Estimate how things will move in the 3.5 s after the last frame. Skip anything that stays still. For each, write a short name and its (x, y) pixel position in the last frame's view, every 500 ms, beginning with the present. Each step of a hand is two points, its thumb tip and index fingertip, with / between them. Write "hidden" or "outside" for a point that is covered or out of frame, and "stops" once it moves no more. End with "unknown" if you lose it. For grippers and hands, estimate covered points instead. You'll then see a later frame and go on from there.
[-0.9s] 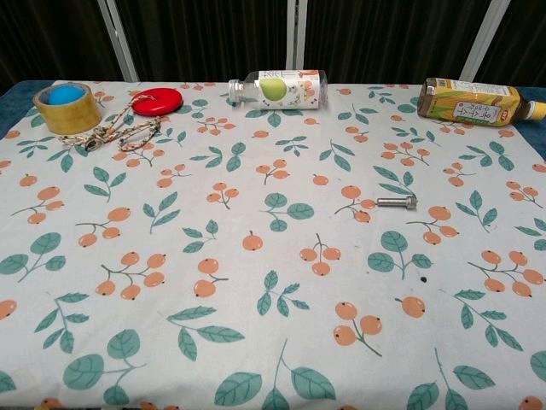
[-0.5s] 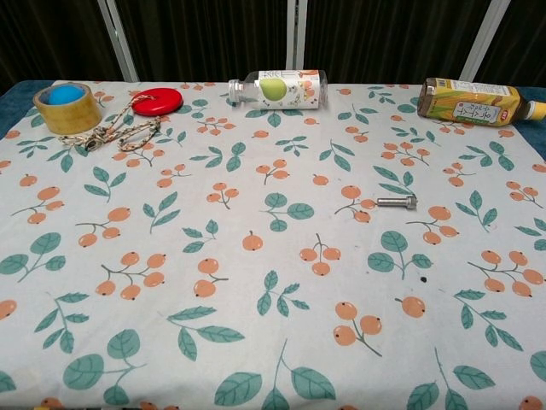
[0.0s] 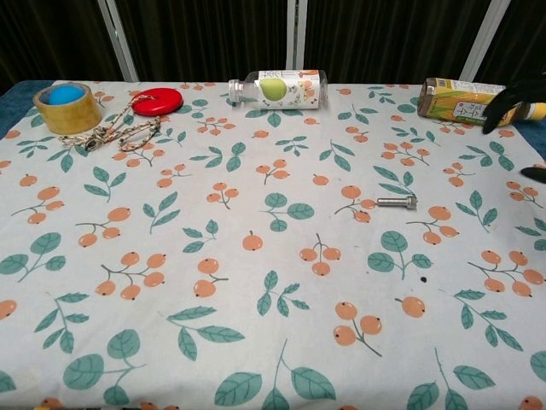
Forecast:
silver metal bolt: (398, 202) (398, 202) (398, 202) (399, 196) (398, 190) (406, 189) stops
robot hand: (522, 172)/(485, 132) (403, 195)/(382, 175) (387, 207)/(374, 195) (386, 206)/(376, 202) (397, 187)/(386, 180) (410, 179)/(401, 175) (415, 182)/(403, 178) (437, 158)/(414, 137)

